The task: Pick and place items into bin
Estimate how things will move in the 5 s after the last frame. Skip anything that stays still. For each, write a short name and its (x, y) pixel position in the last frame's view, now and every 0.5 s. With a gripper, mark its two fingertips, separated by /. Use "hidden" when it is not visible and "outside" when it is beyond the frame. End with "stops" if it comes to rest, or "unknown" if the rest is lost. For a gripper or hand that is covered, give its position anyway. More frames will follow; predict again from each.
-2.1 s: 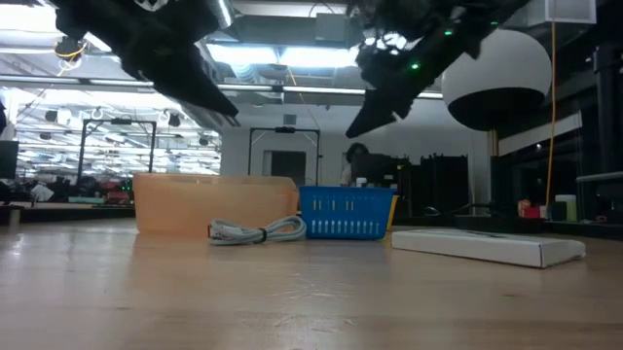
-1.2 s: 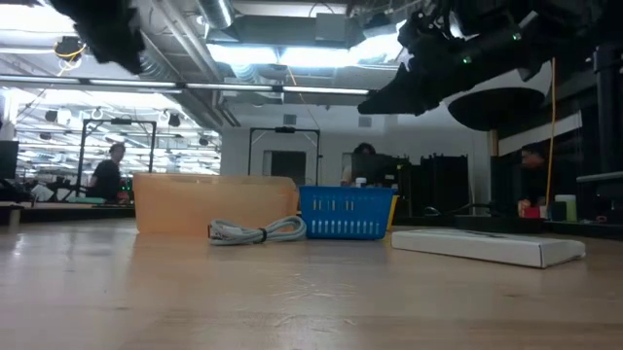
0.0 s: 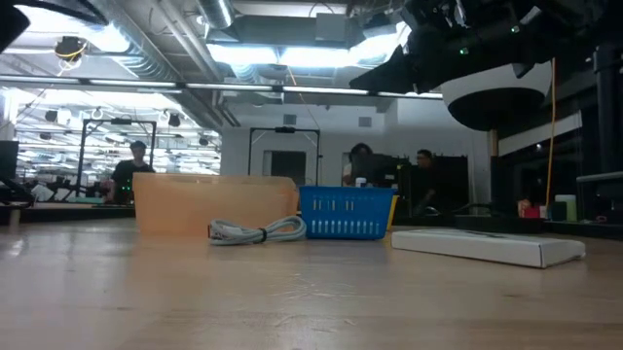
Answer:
black bundled cable: hidden hidden hidden hidden hidden hidden (115, 88) (174, 76) (197, 82) (213, 102) (224, 120)
robot's left gripper: outside outside outside outside outside (94, 63)/(94, 63) (127, 88)/(126, 88) (180, 76)/(179, 75) (199, 77)/(199, 77) (219, 104)/(219, 104) (227, 115)/(227, 114)

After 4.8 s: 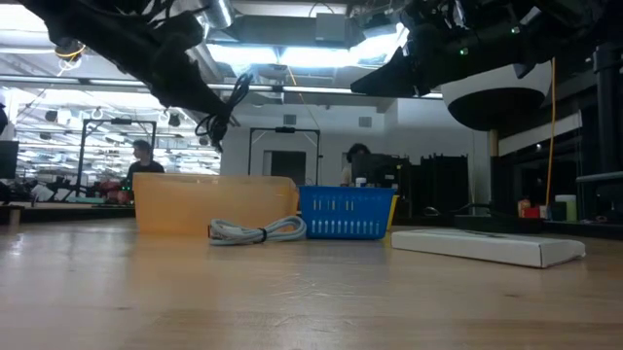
black bundled cable: (224, 113) (225, 132) (231, 142) (236, 160) hidden hidden hidden hidden hidden hidden hidden
robot's left gripper: (227, 113)/(227, 112) (228, 127)/(228, 126) (232, 139)/(233, 138) (232, 159)/(232, 159) (228, 191)/(230, 191) (230, 189)/(234, 191) (241, 139)/(243, 140) (286, 103)/(286, 99) (311, 80)/(310, 72) (342, 99)/(342, 92) (343, 105)/(343, 97)
robot's right gripper: (353, 87)/(353, 87) (353, 87)/(353, 87) (353, 87)/(353, 87) (353, 90)/(354, 90) (354, 93)/(354, 93) (354, 93)/(354, 93) (354, 93)/(354, 93) (360, 108)/(360, 108) (378, 117)/(378, 118) (471, 123)/(471, 124) (528, 174)/(528, 174)

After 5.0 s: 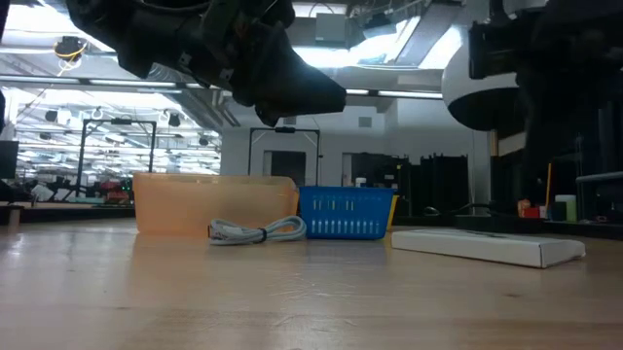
flat white box: (489, 247) (489, 247) (489, 247) (487, 242) (487, 240) (473, 241) (463, 241) (463, 241) (463, 241) (462, 241) (456, 242)
robot's left gripper: (343, 105)/(343, 97) (344, 102)/(344, 93) (344, 101)/(345, 92) (343, 101)/(343, 92) (340, 101)/(341, 86) (353, 154)/(364, 123) (370, 199)/(391, 166) (360, 211)/(382, 188) (360, 211)/(384, 186) (352, 215)/(386, 184) (338, 233)/(373, 204)
robot's right gripper: (528, 174)/(528, 174) (560, 214)/(560, 214) (572, 231)/(572, 231) (567, 241)/(567, 241) (570, 254)/(570, 254) (553, 253)/(553, 253) (549, 253)/(549, 253) (547, 252)/(547, 252) stops

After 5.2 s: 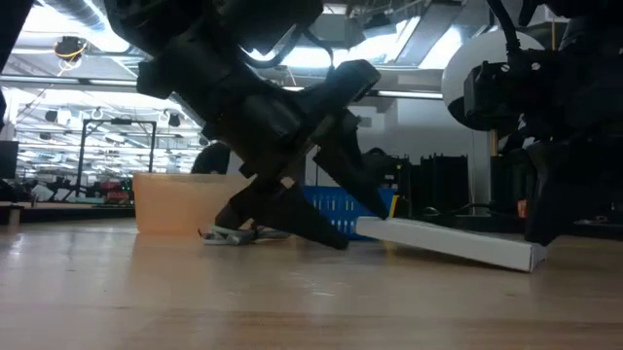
flat white box: (452, 243) (448, 242) (451, 234) (456, 223) (441, 190) (395, 121) (365, 84) (351, 98) (329, 105) (324, 114) (325, 130)
white bundled cable: (250, 233) (252, 232) (262, 232) stops
robot's left gripper: (344, 244)/(380, 216) (354, 240)/(391, 208) (374, 225)/(407, 189) (398, 198)/(404, 191) (391, 166)/(396, 160) (335, 81)/(337, 77) (322, 65)/(323, 63) (308, 86)/(308, 84) (285, 104)/(284, 103) (294, 92)/(292, 90) (295, 117)/(294, 116)
robot's right gripper: (540, 251)/(540, 251) (536, 250)/(536, 250) (534, 249)/(534, 249) (535, 249)/(535, 249) (515, 188)/(515, 188) (507, 102)/(507, 102) (456, 59)/(456, 59) (448, 71)/(448, 71) (404, 86)/(404, 86) (394, 96)/(394, 96) (390, 95)/(390, 95)

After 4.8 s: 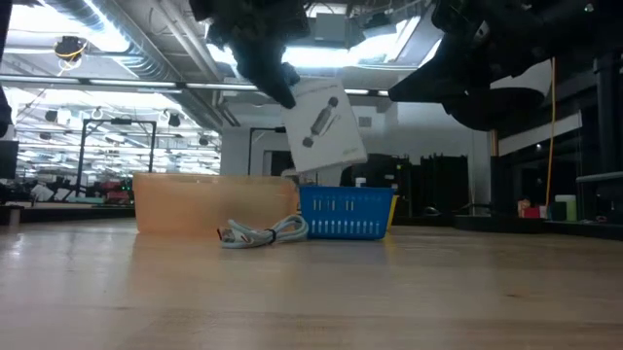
flat white box: (324, 125) (327, 136) (330, 146) (333, 155) (333, 160) (334, 165) (336, 171) (337, 177) (340, 199) (342, 211) (342, 211)
robot's left gripper: (292, 106)/(291, 104) (301, 121)/(300, 119) (306, 118)/(304, 117) (308, 135)/(306, 133) (308, 136)/(307, 134) (308, 148)/(306, 146) (309, 150)/(307, 147) (312, 154)/(308, 150) (315, 158)/(310, 158) (306, 134)/(301, 134) (280, 76)/(278, 72)
robot's right gripper: (390, 95)/(390, 95) (390, 95)/(390, 95) (386, 100)/(386, 100) (389, 106)/(389, 106) stops

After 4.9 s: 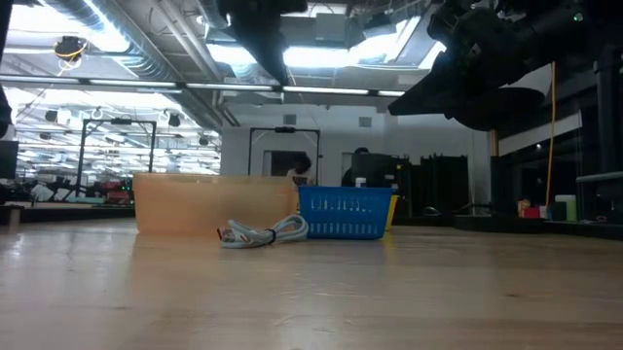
white bundled cable: (263, 232) (263, 232) (263, 232) (266, 232) (270, 232) (272, 233) (267, 223) (257, 171) (246, 139) (234, 107) (235, 96)
robot's left gripper: (284, 85)/(281, 81) (259, 73)/(256, 68) (231, 118)/(232, 111) (243, 152)/(256, 142) (243, 225)/(261, 225) (246, 246)/(256, 249) (235, 230)/(236, 231) (222, 169)/(221, 168) (212, 105)/(211, 103) (208, 92)/(205, 89) (225, 108)/(224, 105)

